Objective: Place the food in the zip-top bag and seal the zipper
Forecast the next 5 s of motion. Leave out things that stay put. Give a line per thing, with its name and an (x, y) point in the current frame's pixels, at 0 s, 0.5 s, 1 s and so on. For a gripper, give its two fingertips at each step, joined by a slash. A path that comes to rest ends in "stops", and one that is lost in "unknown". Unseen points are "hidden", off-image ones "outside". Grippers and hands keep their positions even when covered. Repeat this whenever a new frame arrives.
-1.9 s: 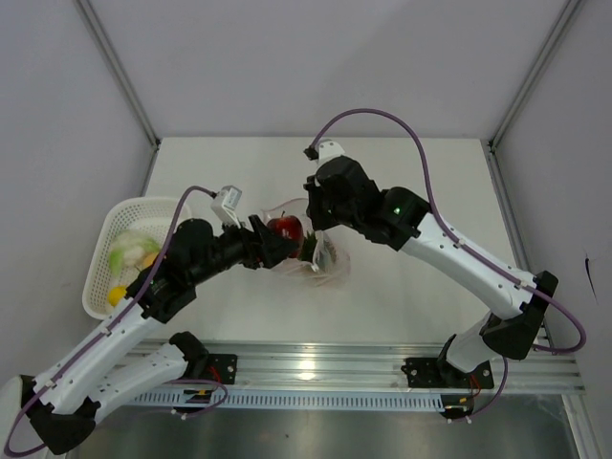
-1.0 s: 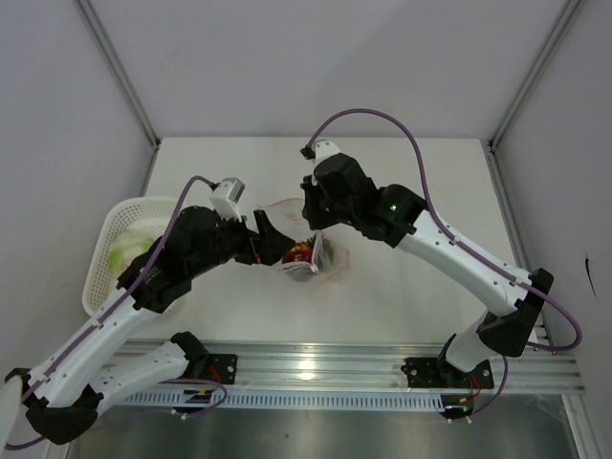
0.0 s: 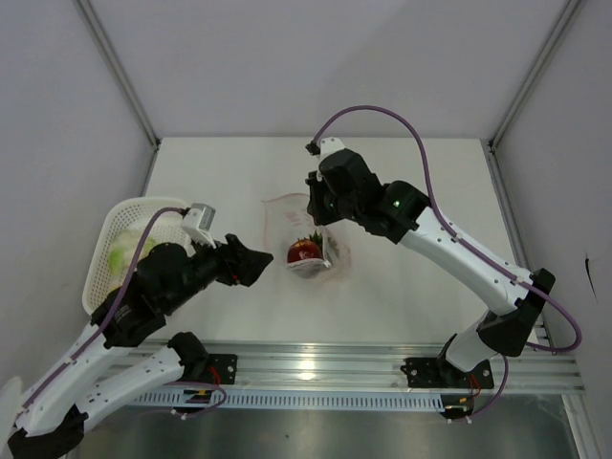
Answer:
clear zip-top bag: (306, 239) (310, 241) (300, 244) (304, 246) (319, 240) (320, 239) (318, 239) (317, 241) (314, 243) stops
red apple: (304, 256) (308, 263) (303, 267) (315, 269) (331, 262) (336, 259) (336, 258) (334, 260) stops
small toy pineapple: (321, 249) (321, 249) (277, 274) (279, 275) (307, 258) (316, 250) (315, 248) (314, 246) stops
robot's left gripper: (247, 249)/(272, 254) (278, 244)/(291, 245) (279, 227)/(279, 227) (300, 243)/(300, 243) (297, 248)/(297, 248) (259, 241)/(281, 246) (176, 239)/(208, 226) (156, 270)/(181, 245) (145, 284)/(166, 255) (141, 293)/(158, 263) (137, 281)/(152, 253)
robot's right gripper: (309, 209)/(309, 209) (311, 212)/(311, 212) (332, 194)/(332, 194) (324, 211)/(324, 211) (330, 202)/(330, 202) (325, 209)/(325, 209) (322, 210)/(322, 210) (319, 219)/(319, 219) (315, 222)/(315, 222) stops

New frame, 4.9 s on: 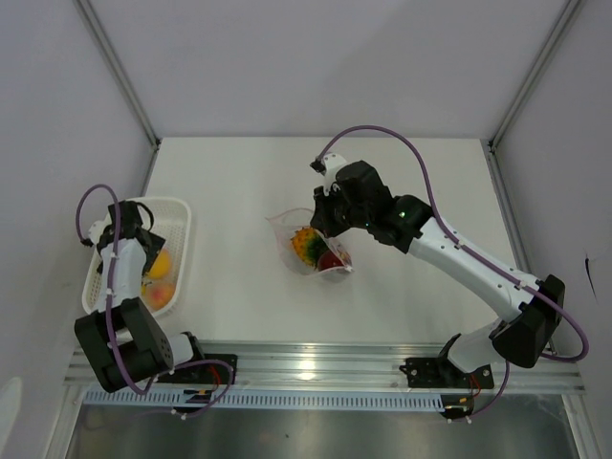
white cauliflower with green leaves: hidden (135, 253) (136, 253) (135, 251) (135, 251) (135, 251) (134, 250) (136, 238) (185, 223) (248, 220) (281, 240)
robot's left gripper: (138, 283)/(153, 255) (130, 274)/(143, 243) (126, 279)/(135, 248) (125, 272)/(133, 242) (122, 263)/(131, 232) (127, 267)/(135, 237) (129, 251)/(131, 242) (133, 238)/(133, 238) (186, 211)/(186, 210) (243, 231)/(243, 231) (275, 250)/(275, 250)

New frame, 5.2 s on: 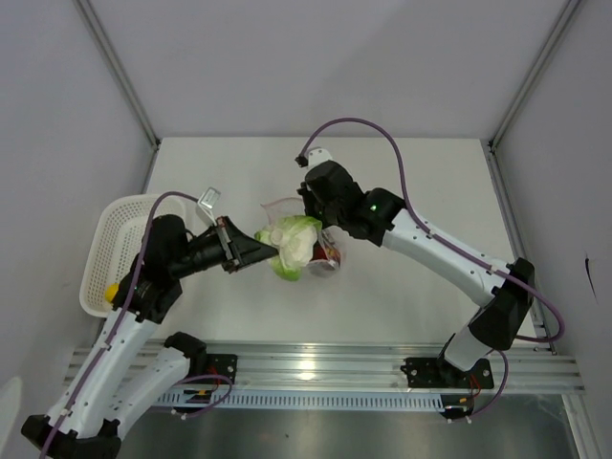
clear zip-top bag: (307, 238) (297, 243) (295, 245) (295, 245) (299, 245) (300, 246) (299, 258) (334, 252) (326, 256) (318, 249) (338, 245)
red apple: (323, 259) (313, 263) (307, 266) (301, 269) (305, 269) (311, 271) (318, 282) (354, 274) (345, 282) (330, 274) (352, 274)
small toy pineapple: hidden hidden hidden hidden hidden hidden (277, 291) (326, 267) (308, 273) (293, 268) (325, 265)
white cauliflower with green leaves: (289, 245) (275, 249) (281, 249) (285, 248) (286, 248) (290, 249) (290, 252) (328, 239) (324, 242) (319, 239) (336, 236)
robot's left gripper: (276, 250)/(276, 250) (264, 251)/(264, 251) (272, 247)/(272, 247) (237, 233)/(267, 229) (248, 261)/(273, 257) (268, 263)/(270, 263) (288, 243)/(288, 243) (305, 262)/(305, 262) (302, 243)/(302, 243) (308, 232)/(308, 232) (313, 253)/(313, 253)
robot's right gripper: (308, 215)/(308, 215) (293, 220)/(293, 220) (285, 224)/(285, 224) (285, 220)/(285, 220) (290, 221)/(290, 221) (294, 223)/(294, 223) (324, 208)/(324, 208) (331, 229)/(331, 229) (345, 209)/(345, 209) (334, 207)/(334, 207) (341, 215)/(341, 215)

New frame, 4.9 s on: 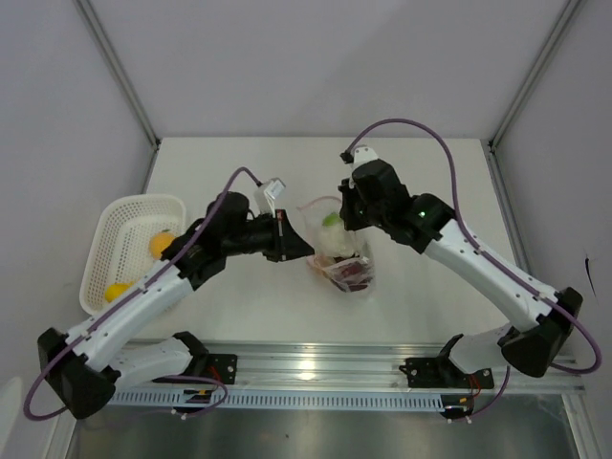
red apple: (353, 274) (343, 273) (343, 272) (342, 271) (342, 271) (342, 271) (342, 271) stops
orange fruit: (164, 245) hidden hidden (165, 248) (164, 249) (155, 253) (155, 250) (157, 247) (158, 246) (160, 248) (162, 232)
robot's left gripper: (313, 250)/(313, 250) (269, 224)/(293, 228) (193, 248)/(222, 231) (150, 265)/(170, 236) (155, 270)/(170, 241) (156, 273)/(168, 245) (150, 266)/(163, 237) (139, 254)/(152, 225) (144, 261)/(157, 233) (150, 257)/(158, 240) (151, 242)/(160, 220)
robot's right gripper: (341, 214)/(341, 214) (342, 208)/(342, 208) (340, 207)/(340, 207) (334, 209)/(334, 209) (331, 210)/(331, 210) (331, 211)/(331, 211) (331, 211)/(331, 211) (331, 212)/(331, 212) (330, 212)/(330, 212) stops

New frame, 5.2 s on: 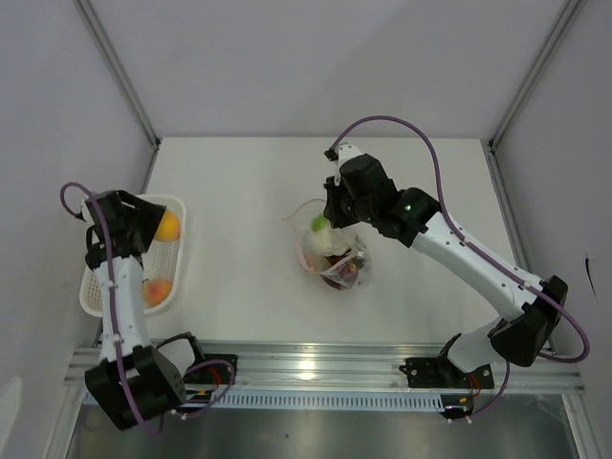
red apple: (338, 273) (336, 273) (334, 273) (331, 273) (325, 274) (330, 274) stops
orange fruit: (164, 226) (216, 227) (268, 229) (313, 232) (320, 242) (333, 266) stops
robot's left gripper: (154, 231)/(164, 209) (249, 203)/(259, 198) (297, 214)/(303, 217) (315, 217)/(324, 220) (317, 223)/(334, 227) (277, 222)/(297, 230) (191, 237)/(221, 220) (165, 267)/(190, 242) (142, 288)/(159, 256) (145, 307)/(159, 277) (153, 308)/(164, 282)

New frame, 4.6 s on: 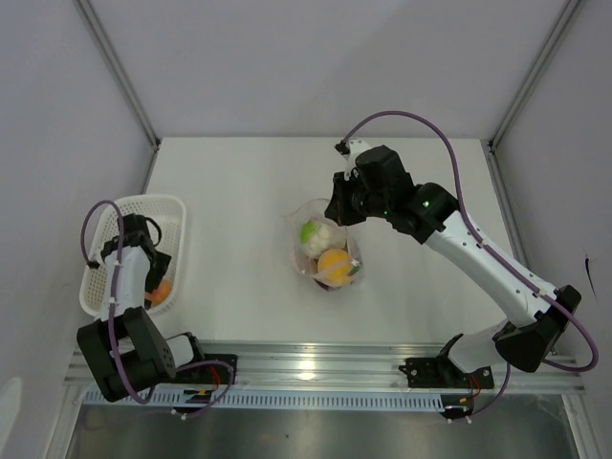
red apple: (331, 273) (331, 273) (331, 273) (331, 273) (331, 273) (323, 275) (318, 275) (323, 275) stops
orange fruit: (336, 267) (336, 267) (336, 267) (337, 266) (337, 266) (327, 268) (322, 269) (327, 268) (331, 268) stops
peach: (158, 291) (157, 292) (154, 252) (230, 221) (280, 239) (304, 241) (311, 236) (313, 238) (314, 240) stops
robot's left gripper: (147, 307)/(160, 277) (155, 305)/(163, 284) (145, 269)/(154, 245) (216, 207)/(227, 199) (282, 237)/(288, 253) (305, 236)/(315, 247) (308, 235)/(325, 245) (280, 216)/(307, 231) (197, 208)/(231, 198) (149, 262)/(174, 236) (129, 289)/(146, 260)

